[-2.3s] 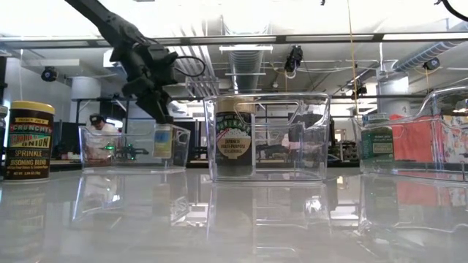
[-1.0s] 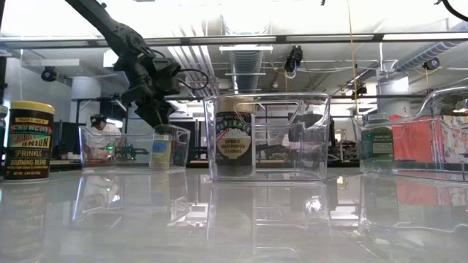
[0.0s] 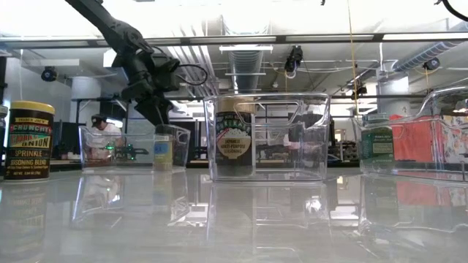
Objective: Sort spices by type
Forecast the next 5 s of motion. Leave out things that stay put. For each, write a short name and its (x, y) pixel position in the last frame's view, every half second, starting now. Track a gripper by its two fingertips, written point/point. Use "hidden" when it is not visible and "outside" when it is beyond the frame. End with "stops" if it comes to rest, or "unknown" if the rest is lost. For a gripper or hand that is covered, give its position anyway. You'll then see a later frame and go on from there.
robot's left gripper: (170, 130)/(163, 128) (168, 114)/(163, 111) (130, 73)/(121, 63) (64, 69)/(52, 55) (45, 97)/(25, 83) (52, 109)/(24, 97) (50, 115)/(21, 103) (47, 122)/(19, 110) (55, 128)/(29, 118) (52, 132)/(28, 123) (48, 131)/(31, 124)
robot's right gripper: outside outside outside/(251, 9) (235, 6)/(244, 17) (235, 8)/(247, 22) (233, 7)/(247, 21) (233, 7)/(247, 21) (234, 7)/(248, 22) (235, 8)/(249, 22) (241, 11)/(253, 24) (241, 11)/(254, 24)

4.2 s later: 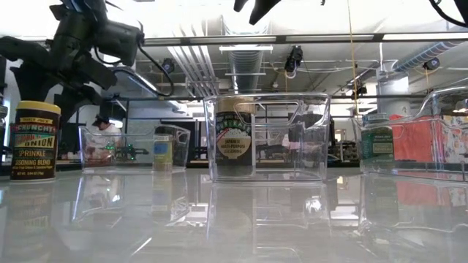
small spice jar with yellow and blue label: hidden hidden hidden hidden hidden (137, 109) (139, 124) (142, 133) (143, 140) (143, 145) (143, 148)
robot's left gripper: (54, 130)/(29, 120) (52, 132)/(28, 123) (53, 125)/(36, 118) (105, 86)/(95, 81) (130, 77)/(124, 73) (137, 98)/(135, 95) (139, 112)/(136, 110) (144, 121)/(140, 119) (146, 127)/(140, 124) (148, 133)/(139, 130) (149, 137)/(140, 134)
robot's right gripper: (239, 10)/(252, 24) (241, 11)/(254, 24) (241, 11)/(254, 24) (241, 11)/(254, 24) (252, 2)/(263, 16) outside/(279, 7) outside outside/(310, 0) outside/(317, 4) outside/(329, 9) outside/(333, 10)

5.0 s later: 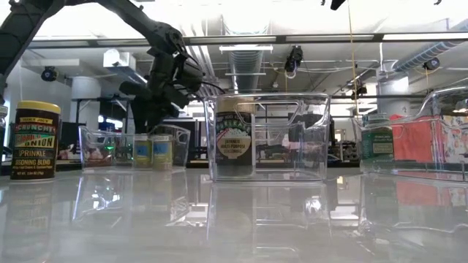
robot's left gripper: (149, 137)/(140, 134) (151, 138)/(141, 135) (150, 136)/(141, 133) (152, 129)/(142, 126) (148, 108)/(141, 104) (179, 71)/(188, 59) (210, 41)/(215, 22) (212, 9)/outside outside (222, 3)/outside (222, 3)/outside
robot's right gripper: outside/(333, 10) outside/(332, 10) outside/(331, 10) outside/(329, 9) outside/(327, 0) outside outside outside outside outside outside

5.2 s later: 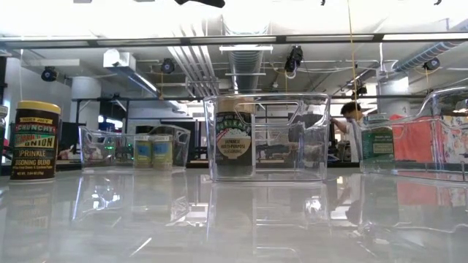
robot's left gripper: (222, 3)/outside (221, 6)/outside (221, 6)/outside (220, 6)/outside (217, 9)/outside (215, 10)/outside (215, 10)/outside (215, 10)/outside (198, 1)/outside outside outside

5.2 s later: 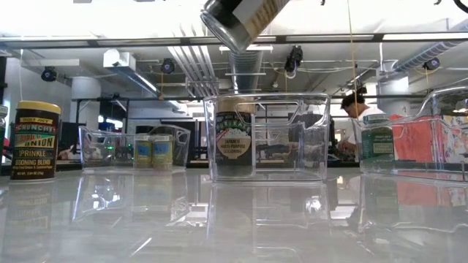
furikake jar with gold lid: (248, 7) (279, 25) (295, 42) (287, 75) (284, 99) (288, 111) (289, 123) (284, 132) (279, 136) stops
robot's left gripper: outside (167, 2)/outside (180, 1)/outside stops
robot's right gripper: outside outside (321, 29)/(286, 23) (310, 65)/(275, 60) (309, 87)/(274, 82) (306, 95)/(270, 90) (310, 109)/(273, 103) (304, 114)/(266, 107) (301, 114)/(262, 106) (303, 114)/(257, 104) (306, 84)/(264, 76)

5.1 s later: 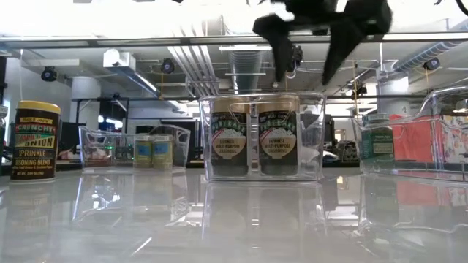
robot's left gripper: (182, 0)/outside outside outside outside outside (182, 0)/outside (182, 0)/outside (181, 0)/outside outside outside outside
robot's right gripper: (320, 82)/(278, 80) (320, 97)/(299, 102) (312, 111)/(301, 113) (298, 109)/(291, 110) (301, 110)/(295, 111) (303, 93)/(298, 93) (321, 126)/(318, 125) (301, 127)/(300, 126) (306, 91)/(305, 91) outside outside

